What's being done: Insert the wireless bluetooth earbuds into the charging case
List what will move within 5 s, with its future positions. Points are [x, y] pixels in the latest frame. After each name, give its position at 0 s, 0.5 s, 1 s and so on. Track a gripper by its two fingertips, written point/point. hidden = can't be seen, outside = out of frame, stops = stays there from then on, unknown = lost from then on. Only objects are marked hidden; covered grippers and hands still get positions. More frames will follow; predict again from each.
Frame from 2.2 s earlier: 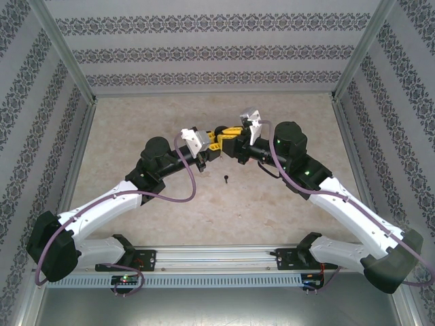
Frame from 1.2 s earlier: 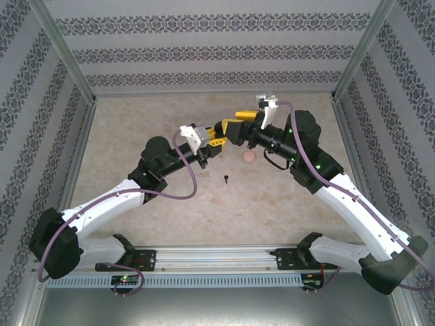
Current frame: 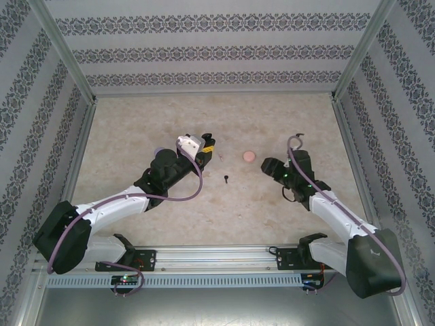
black charging case: [208, 140] [214, 134] [222, 126] [225, 124] [226, 121] [225, 119] [225, 119] [225, 119] [225, 119] [223, 118] [214, 118]
black earbud: [300, 134] [303, 129] [304, 127] hidden hidden [296, 122] [297, 123] [299, 124] [298, 124] hidden hidden
robot's left gripper: [208, 144]/[212, 147] [215, 136]/[218, 139] [222, 130]/[226, 133] [224, 129]/[227, 132] [226, 124]/[230, 127] [226, 123]/[229, 125] [226, 122]/[229, 125] [226, 122]/[229, 125] [226, 122]/[229, 124] [223, 121]/[226, 123] [213, 122]/[216, 124]
robot's right gripper: [264, 164]/[276, 171] [298, 121]/[308, 132] [300, 113]/[309, 120] [306, 112]/[315, 118] [296, 124]/[303, 132] [303, 116]/[310, 125] [304, 123]/[311, 130] [305, 125]/[309, 129] [301, 125]/[302, 127] [287, 138]/[288, 138] [266, 164]/[266, 164]

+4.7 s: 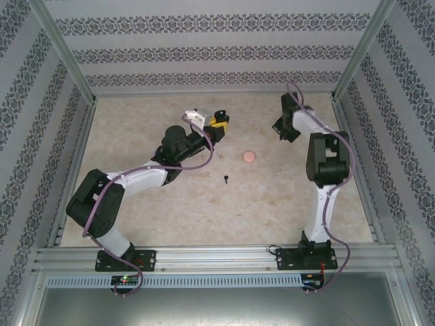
black charging case: [221, 117] [209, 120] [207, 123] [205, 124] [204, 125] [204, 125] [204, 125] [203, 125] stops
robot's left gripper: [222, 120]/[225, 123] [210, 124]/[214, 126] [208, 128]/[212, 129] [207, 129]/[210, 131] [206, 129]/[209, 131] [206, 130]/[209, 131] [206, 130]/[209, 131] [205, 129]/[209, 131] [204, 132]/[207, 134] stops
robot's right gripper: [283, 135]/[284, 136] [260, 181]/[260, 181] [242, 186]/[248, 191] [244, 180]/[254, 189] [235, 174]/[244, 179] [237, 187]/[245, 192] [245, 187]/[255, 191] [245, 193]/[254, 196] [240, 190]/[249, 193] [240, 192]/[248, 195] [242, 193]/[247, 195]

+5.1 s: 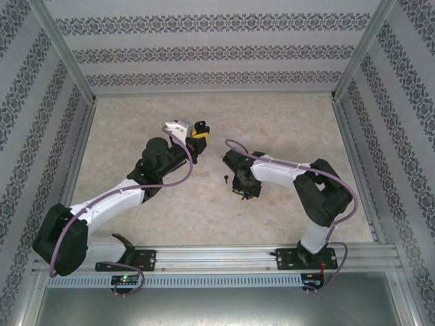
black charging case: [201, 128] [203, 128] [207, 131] [211, 134] [215, 132] stops
robot's left gripper: [203, 132]/[207, 134] [204, 133]/[207, 135] [205, 133]/[208, 137] [211, 139]/[213, 143] [217, 134]/[219, 139] stops
robot's right gripper: [243, 193]/[247, 194] [241, 179]/[244, 180] [239, 131]/[242, 131] [236, 110]/[240, 110] [226, 122]/[229, 120] [221, 126]/[224, 124] [217, 128]/[220, 126] [218, 129]/[220, 127] [220, 128]/[222, 127] [218, 130]/[220, 129] [216, 133]/[217, 132]

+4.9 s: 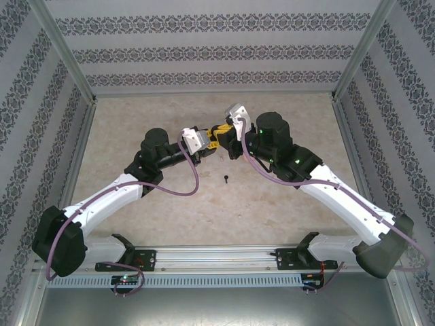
black charging case: [217, 133] [216, 133] [214, 131] [211, 129] [208, 127] [202, 126] [193, 127] [190, 126] stops
black earbud: hidden hidden hidden hidden [211, 127] [205, 127] [197, 128] [193, 128] stops
robot's left gripper: [218, 136]/[220, 141] [218, 136]/[220, 141] [219, 133]/[222, 137] [219, 129]/[222, 133] [216, 131]/[219, 135] [201, 129]/[204, 132] [193, 130]/[197, 133] [191, 130]/[195, 133] [189, 130]/[193, 133] stops
robot's right gripper: [216, 133]/[217, 132] [214, 134]/[215, 132] [210, 134]/[218, 128] [210, 119]/[225, 112] [232, 107]/[247, 108] [232, 158]/[245, 161] [226, 174]/[235, 175] [223, 175]/[230, 175] stops

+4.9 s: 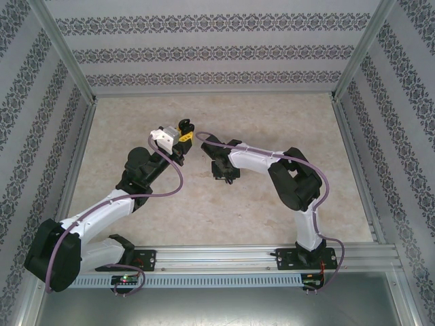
black charging case: [186, 126] [188, 127] [191, 127] [197, 126] [203, 125] [206, 126] stops
black earbud: [190, 128] [192, 128] [194, 128] [200, 127] [206, 126] hidden hidden hidden hidden hidden [211, 128]
black earbud: [226, 179] hidden hidden hidden hidden hidden hidden hidden hidden hidden [207, 130]
robot's left gripper: [187, 130]/[191, 132] [188, 130]/[191, 133] [191, 130]/[194, 133] [197, 133]/[200, 137] [205, 128]/[208, 132] stops
robot's right gripper: [222, 177]/[228, 177] [225, 177]/[228, 177] [226, 157]/[229, 158] [230, 117]/[232, 117] [219, 112]/[222, 112] [212, 114]/[215, 114] [211, 119]/[214, 118] [210, 118]/[213, 118] [209, 123]/[211, 123] [208, 124]/[214, 124] [212, 116]/[227, 117]

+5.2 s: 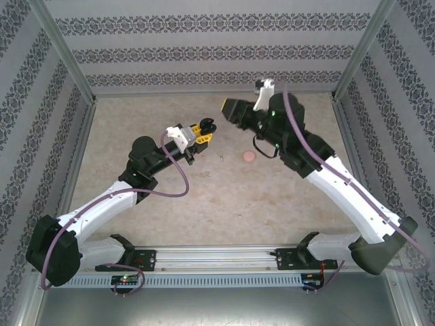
black charging case: [207, 126] [214, 134] [217, 141] [202, 157] hidden hidden [175, 175] stops
black earbud: [211, 128] [217, 137] hidden hidden hidden hidden hidden hidden hidden hidden hidden
black earbud: [207, 130] [213, 139] hidden hidden hidden hidden hidden hidden hidden hidden hidden
robot's left gripper: [209, 129]/[211, 134] [215, 138]/[217, 143] [218, 141]/[220, 145] [202, 158]/[206, 160] [179, 176]/[182, 176] [169, 176]/[179, 176] [159, 164]/[175, 163] [159, 137]/[177, 135] [163, 131]/[182, 129] [164, 129]/[182, 127] [166, 129]/[184, 127]
robot's right gripper: [224, 103]/[233, 104] [210, 114]/[211, 114] [221, 133]/[221, 133] [247, 143]/[256, 146] [248, 155]/[261, 159] [246, 154]/[264, 157] [250, 147]/[266, 154] [246, 146]/[257, 158] [243, 151]/[254, 162] [243, 153]/[253, 160] [239, 162]/[250, 168]

